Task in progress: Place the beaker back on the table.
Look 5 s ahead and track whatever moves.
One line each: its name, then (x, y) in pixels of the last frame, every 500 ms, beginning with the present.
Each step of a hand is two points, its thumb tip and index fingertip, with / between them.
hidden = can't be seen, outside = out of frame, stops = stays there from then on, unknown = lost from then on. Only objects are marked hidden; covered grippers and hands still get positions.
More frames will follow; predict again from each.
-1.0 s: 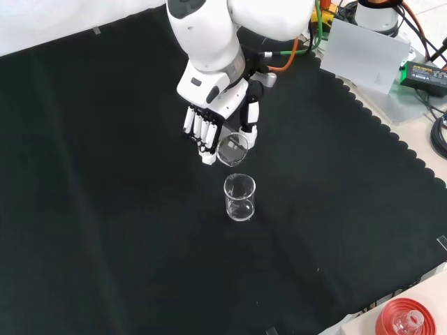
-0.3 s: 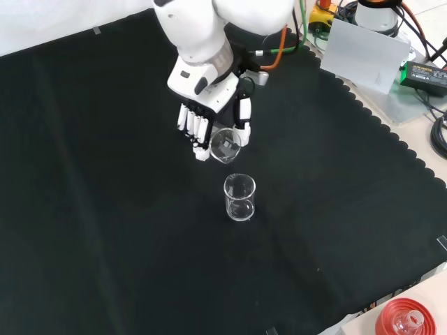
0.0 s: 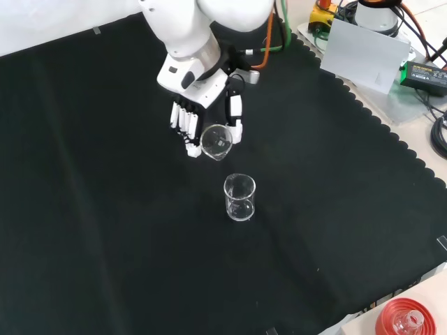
clear glass beaker with spout: (215, 141) (205, 140) (203, 142) (206, 149) (204, 156) (202, 162) (199, 162) (200, 158) (201, 157) stops
white five-fingered robot hand: (235, 140)/(196, 154) (225, 139)/(186, 152) (223, 141)/(186, 154) (225, 147)/(189, 160) (224, 153)/(188, 166) (221, 159)/(186, 173) (218, 159)/(183, 172) (219, 155)/(184, 168) (220, 154)/(185, 166) stops

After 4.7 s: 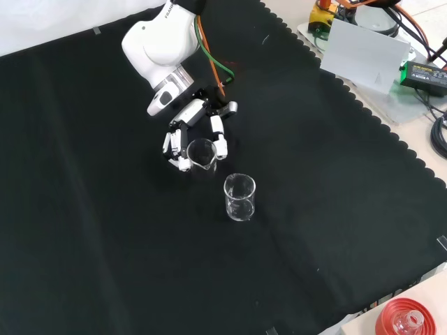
white five-fingered robot hand: (221, 156)/(186, 167) (223, 157)/(188, 167) (224, 157)/(190, 167) (226, 154)/(192, 165) (225, 155)/(191, 164) (222, 154)/(187, 163) (221, 153)/(184, 162) (223, 151)/(180, 161) (226, 147)/(178, 157) (223, 135)/(174, 142) (223, 121)/(173, 125)

